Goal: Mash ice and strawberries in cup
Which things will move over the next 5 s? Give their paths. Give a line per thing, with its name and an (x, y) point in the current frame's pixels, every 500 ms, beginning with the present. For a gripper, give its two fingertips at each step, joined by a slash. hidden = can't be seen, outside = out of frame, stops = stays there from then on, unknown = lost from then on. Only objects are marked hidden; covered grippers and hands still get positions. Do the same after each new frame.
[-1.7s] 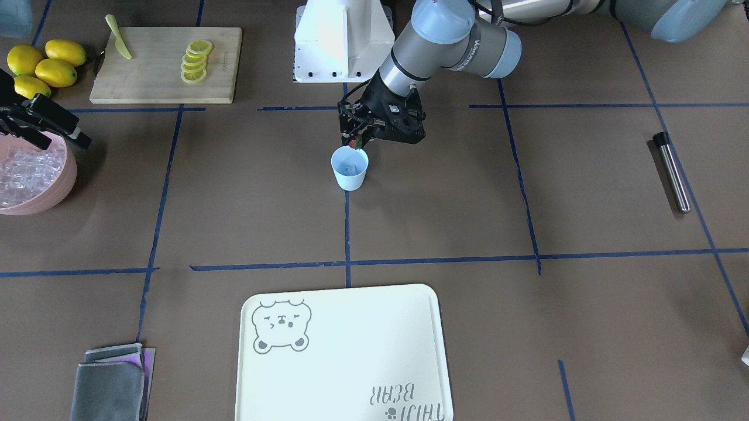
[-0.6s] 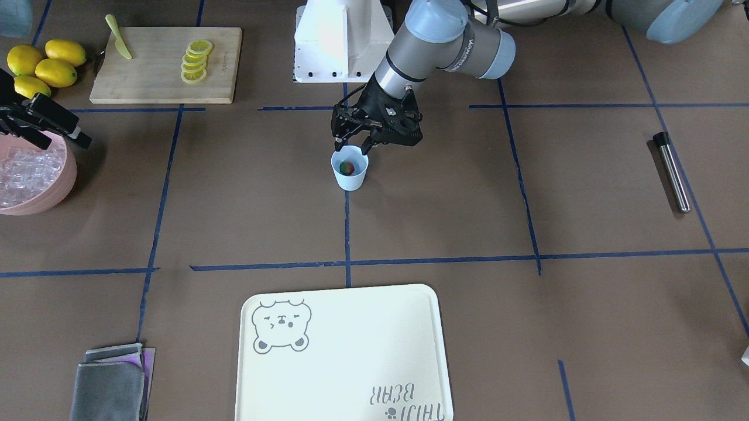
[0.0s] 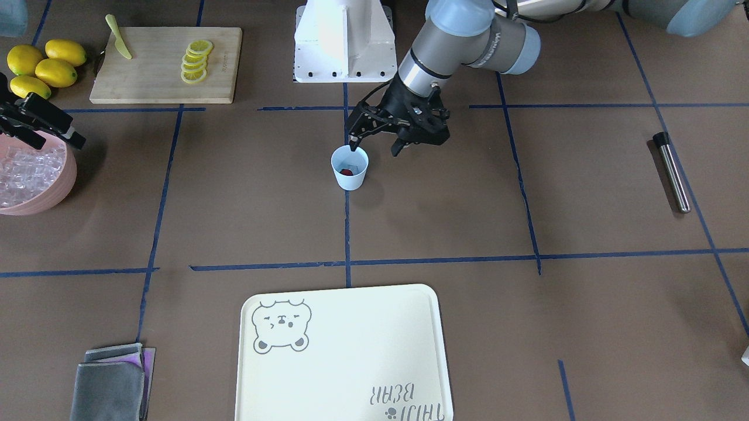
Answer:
steel muddler with black tip: (672, 172) (672, 172) (672, 172) (672, 172) (672, 172) (672, 172) (672, 172) (670, 172) (661, 170) (565, 145) (472, 122)
robot's left gripper: (390, 155)/(351, 150) (500, 149)/(464, 144) (631, 153)/(591, 148) (717, 171)/(676, 167) (724, 191)/(685, 190) (717, 193)/(681, 194) (696, 193)/(663, 191) (689, 192)/(664, 191) (674, 193)/(663, 192) (610, 181)/(599, 175) (464, 147)/(452, 137)
robot's right gripper: (82, 145)/(45, 145) (24, 153)/outside outside outside outside outside stops

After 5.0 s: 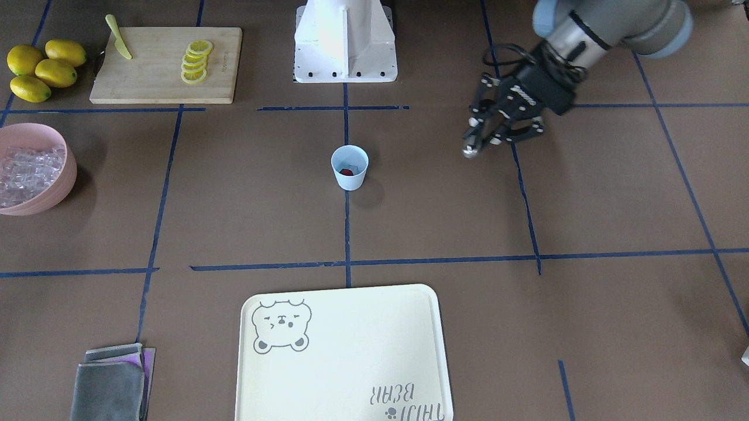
steel muddler with black tip: (477, 122) (406, 130) (351, 138) (338, 143) (338, 145) (339, 148) (343, 152) (351, 154) (358, 157) (390, 161) (512, 170)
robot's left gripper: (478, 151)/(467, 141) (380, 128)/(369, 116) (343, 148)/(332, 135) (328, 142)/(319, 130) (326, 142)/(318, 131) (331, 152)/(323, 142) (331, 153)/(323, 142) (329, 149)/(321, 139) (325, 131)/(316, 119) (369, 176)/(357, 166) (502, 222)/(489, 214)

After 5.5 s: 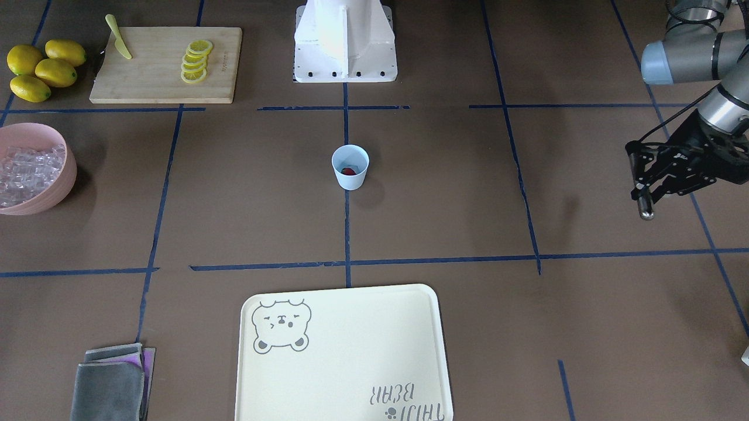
steel muddler with black tip: (639, 180) (658, 172) (677, 165) (680, 165) (677, 169) stops
robot's left gripper: (644, 205)/(631, 200) (681, 177)/(668, 176) (691, 182)/(679, 182) (689, 189)/(676, 189) (684, 191)/(672, 191) (687, 191)/(665, 191) (700, 188)/(658, 186) outside/(716, 162) outside outside outside

